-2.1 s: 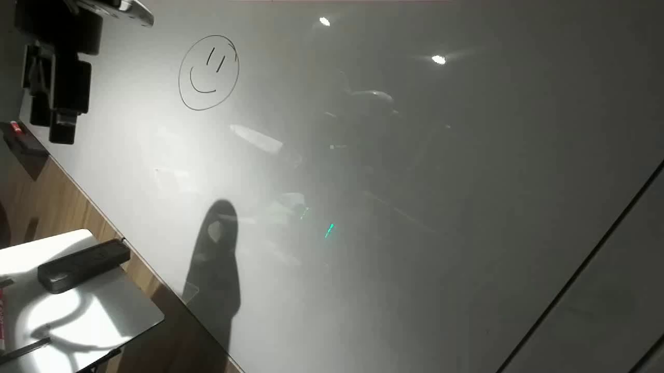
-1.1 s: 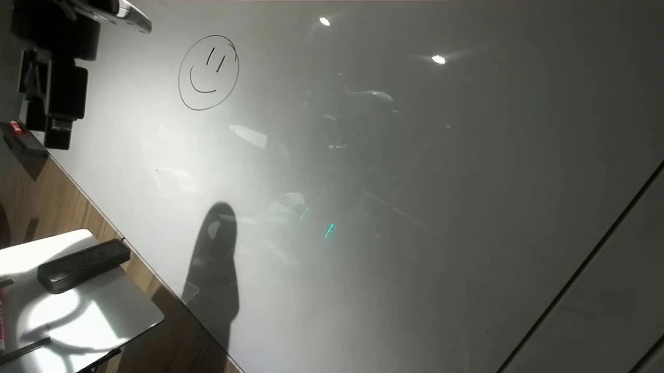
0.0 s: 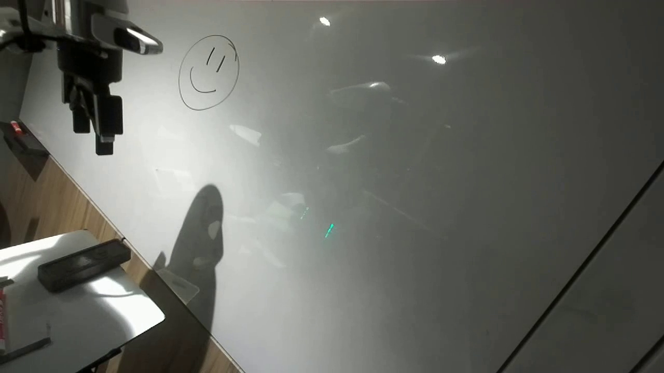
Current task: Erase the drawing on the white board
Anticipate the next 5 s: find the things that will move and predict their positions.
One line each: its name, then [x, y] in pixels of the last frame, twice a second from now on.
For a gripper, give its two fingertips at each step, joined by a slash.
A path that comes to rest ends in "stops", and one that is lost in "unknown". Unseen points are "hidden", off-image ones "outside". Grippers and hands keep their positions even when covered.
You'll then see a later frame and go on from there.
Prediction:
black whiteboard eraser: [84, 265] [84, 265] [84, 265] [84, 265] [84, 265] [91, 258] [113, 213] [145, 139] [163, 110] [172, 109] [178, 125]
gripper: [104, 154]/[82, 134] [110, 210]/[86, 190] [105, 249]/[78, 229] [106, 266]/[78, 245] [100, 270]/[76, 253] [95, 271]/[79, 260] [126, 220]/[112, 209] [153, 139]/[139, 131] [170, 115]/[156, 106] [179, 115]/[165, 108] [183, 131]/[170, 125]

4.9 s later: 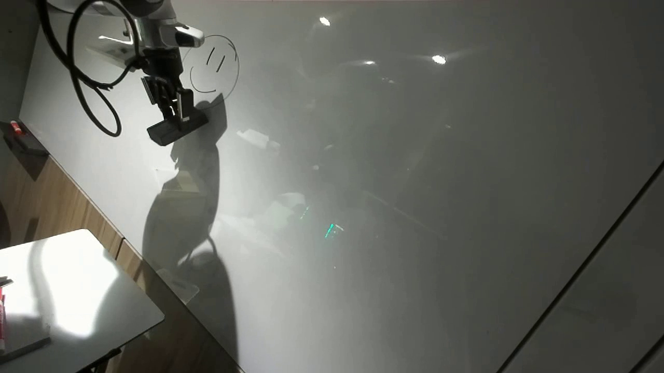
black whiteboard eraser: [177, 126] [181, 119] [194, 101] [217, 78] [226, 76] [239, 87] [221, 89] [200, 90] [181, 91] [174, 90] [185, 92]
gripper: [184, 130]/[171, 124] [182, 129]/[170, 123] [199, 103]/[187, 98] [223, 79]/[211, 75] [229, 76]/[216, 72] [243, 90]/[230, 87] [258, 111]/[245, 108] [214, 93]/[202, 89] [183, 95]/[171, 89] [182, 94]/[168, 90] [189, 96]/[176, 91]

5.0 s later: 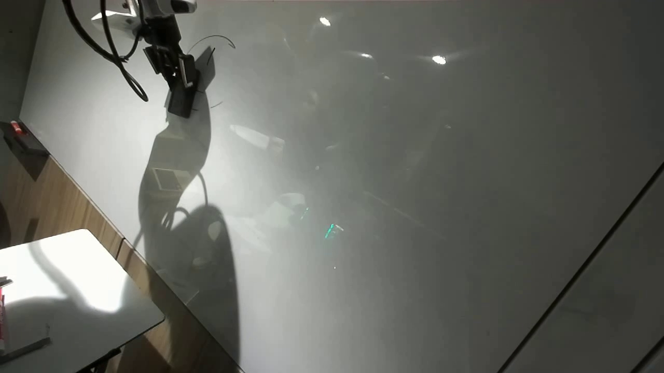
black whiteboard eraser: [185, 92] [197, 105] [219, 119] [201, 113] [179, 102] [159, 83] [171, 74] [177, 78] [194, 82] [208, 82] [223, 65]
gripper: [189, 96]/[176, 91] [201, 107]/[189, 103] [224, 122]/[211, 119] [226, 124]/[212, 121] [173, 105]/[160, 101] [166, 84]/[152, 80] [175, 76]/[162, 73] [183, 81]/[170, 78] [200, 86]/[187, 84] [214, 84]/[201, 83] [230, 66]/[217, 67]

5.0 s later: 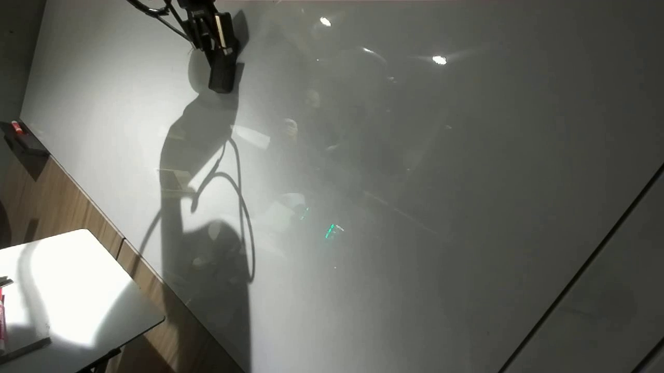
black whiteboard eraser: [223, 65] [229, 47] [198, 34] [167, 33] [138, 55] [128, 109] [113, 163] [93, 211] [90, 242] [102, 243] [94, 262]
gripper: [230, 66]/[217, 67] [237, 46]/[223, 49] [209, 34]/[196, 36] [172, 25]/[159, 24] [145, 52]/[131, 51] [134, 103]/[119, 103] [122, 198]/[107, 193] [79, 252]/[64, 242] [97, 246]/[81, 236] [110, 242]/[95, 233] [101, 262]/[87, 252]

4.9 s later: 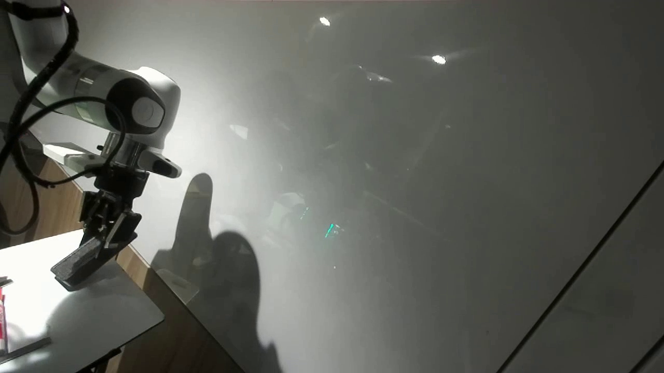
black whiteboard eraser: [93, 259] [97, 271] [100, 283] [101, 285] [101, 285] [101, 285] [101, 285] [101, 285] [101, 285] [101, 286] [94, 274]
gripper: [102, 259]/[87, 249] [104, 266]/[85, 253] [106, 273]/[81, 255] [106, 275]/[81, 257] [145, 268]/[116, 254] [116, 264]/[101, 241] [121, 264]/[109, 239] [122, 278]/[109, 251] [115, 288]/[100, 262] [106, 292]/[98, 277] [102, 279]/[92, 265]

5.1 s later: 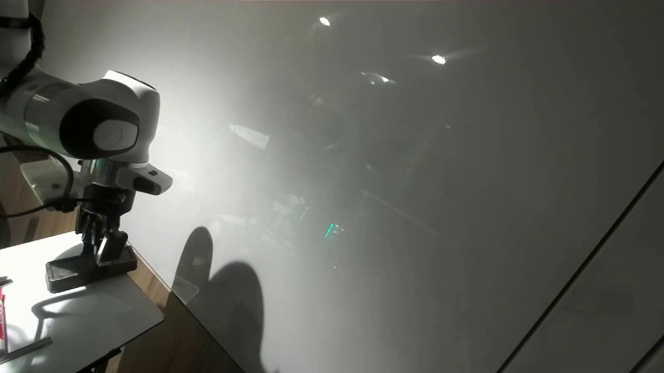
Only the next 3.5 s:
gripper: [98, 274]/[87, 261] [98, 260]/[84, 248] [104, 259]/[88, 249] [105, 264]/[84, 249] [110, 260]/[85, 242] [124, 219]/[99, 203] [128, 168]/[99, 154] [122, 144]/[91, 130]

